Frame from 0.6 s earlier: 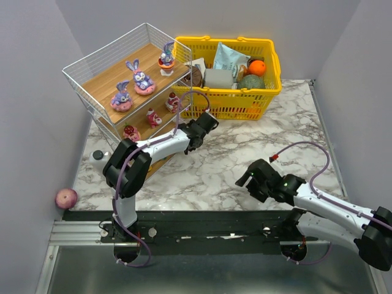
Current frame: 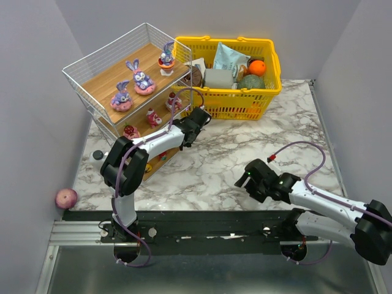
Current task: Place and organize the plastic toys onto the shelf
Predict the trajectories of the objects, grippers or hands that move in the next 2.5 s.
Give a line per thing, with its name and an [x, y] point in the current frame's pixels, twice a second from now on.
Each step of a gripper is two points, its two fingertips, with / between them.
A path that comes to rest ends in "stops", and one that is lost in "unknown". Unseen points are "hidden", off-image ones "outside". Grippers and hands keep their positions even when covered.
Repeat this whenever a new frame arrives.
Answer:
robot's left gripper: [178, 137]/[184, 141] [177, 137]/[183, 141] [176, 136]/[184, 142] [175, 136]/[185, 142] [184, 142]/[196, 151] [172, 150]/[193, 161]
robot's right gripper: [237, 184]/[250, 194] [236, 184]/[249, 194] [236, 183]/[249, 193] [236, 183]/[249, 193] [234, 181]/[248, 192] [234, 152]/[251, 159]

